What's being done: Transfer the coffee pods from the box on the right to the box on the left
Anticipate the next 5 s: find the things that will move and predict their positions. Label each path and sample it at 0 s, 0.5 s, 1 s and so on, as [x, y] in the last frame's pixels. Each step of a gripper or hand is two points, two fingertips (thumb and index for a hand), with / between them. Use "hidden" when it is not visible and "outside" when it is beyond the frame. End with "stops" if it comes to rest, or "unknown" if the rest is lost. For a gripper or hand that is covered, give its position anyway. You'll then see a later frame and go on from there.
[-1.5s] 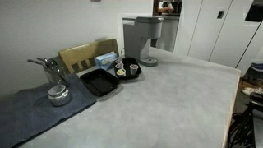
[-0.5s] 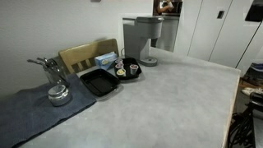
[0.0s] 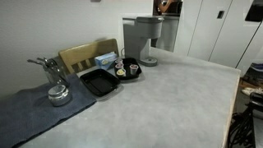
empty black plastic tray: [100, 83] [121, 96] [142, 109] [151, 115] [154, 117] stops
black plastic tray with pods: [128, 69] [128, 69] [128, 69] [142, 74] [161, 79] [180, 86] [187, 88] [187, 88] [187, 88] [187, 88] [186, 85]
yellow-lidded coffee pod: [121, 74] [122, 74] [122, 74] hidden hidden [193, 91] [193, 91] [193, 91] [193, 91] [199, 92] [200, 85]
red-lidded coffee pod: [134, 69] [134, 69] [134, 69] [143, 70] [159, 74] [178, 78] [177, 78] [176, 77] hidden hidden hidden
red-lidded coffee pod: [120, 67] [120, 67] [120, 67] [134, 72] [153, 78] [173, 84] [180, 86] stops
red-lidded coffee pod: [119, 63] [119, 63] [119, 63] [129, 69] [145, 75] [164, 81] [171, 83] [171, 83] hidden hidden hidden
human hand with wristwatch: outside outside [173, 139]/[164, 116] [165, 102]/[165, 89] [171, 86]/[174, 78] [182, 84]/[185, 78] [179, 81]/[180, 76] [179, 79]/[181, 75] [198, 91]/[196, 81] [203, 97]/[204, 86] [207, 89]/[203, 81]

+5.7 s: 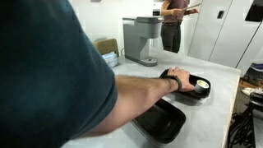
human hand with wristwatch: [194, 88]/[188, 77] [208, 93]/[197, 79] [210, 88]/[204, 83] [181, 78]/[174, 75] [149, 93]/[142, 88] outside outside outside outside outside outside

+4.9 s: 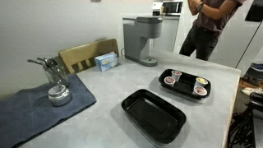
gripper: outside/[255, 20] outside/[255, 20] outside/[255, 20] outside/[255, 20] outside/[255, 20] outside/[255, 22] outside/[255, 22] outside/[253, 25] [261, 20]/[242, 35] [246, 30]/[227, 44] [230, 38]/[214, 53]

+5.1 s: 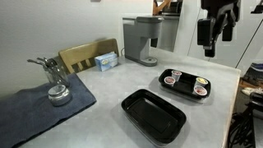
gripper: [226, 42]/[211, 56] [219, 50]/[204, 64] [220, 52]/[205, 66] [217, 54]/[205, 67] [211, 55]/[198, 64] [200, 63]/[187, 70] [200, 64]/[186, 72] [199, 75]/[187, 83] [196, 77]/[183, 85] [201, 80]/[187, 88] [206, 81]/[192, 89]

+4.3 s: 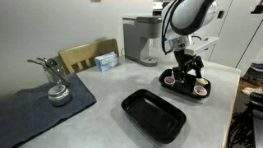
gripper: [199, 79]/[186, 87] [205, 80]/[191, 89] [202, 83]/[188, 91] [202, 88]/[188, 95] [202, 86]/[187, 93] [202, 85]/[187, 91] [203, 83]/[188, 89] [201, 78]/[185, 83] [204, 75]/[187, 80] [205, 81]/[188, 86] [205, 86]/[189, 91]

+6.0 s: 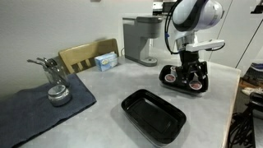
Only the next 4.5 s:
gripper: [201, 85]/[188, 88] [201, 84]/[188, 87] [199, 80]/[183, 84] [195, 76]/[179, 79] [197, 76]/[181, 78] [199, 78]/[182, 80] [201, 81]/[184, 82] [200, 84]/[187, 84] [198, 84]/[189, 85] [195, 81]/[185, 81]

